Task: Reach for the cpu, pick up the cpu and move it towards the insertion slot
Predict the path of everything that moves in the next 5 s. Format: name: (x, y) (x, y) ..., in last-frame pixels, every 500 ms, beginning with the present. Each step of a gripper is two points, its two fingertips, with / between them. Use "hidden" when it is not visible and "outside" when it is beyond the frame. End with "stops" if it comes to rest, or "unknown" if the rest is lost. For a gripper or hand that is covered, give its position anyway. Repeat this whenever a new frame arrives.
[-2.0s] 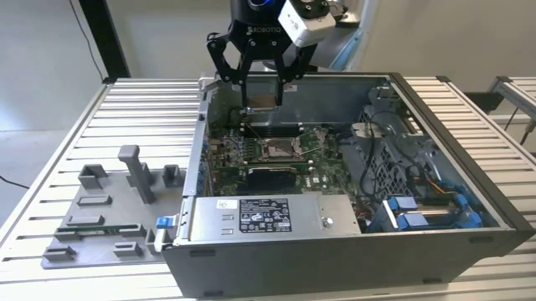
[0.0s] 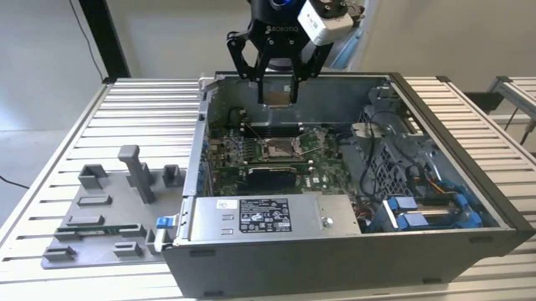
square cpu chip: (277, 100) (277, 97) (278, 94) (280, 91) (282, 89) (285, 87) (287, 86) stops
gripper: (277, 104)/(277, 104) (277, 101)/(277, 101) (277, 98)/(277, 98) (279, 95)/(279, 95) (281, 93)/(281, 93) (283, 91)/(283, 91) (285, 89)/(285, 89) (287, 88)/(287, 88) stops

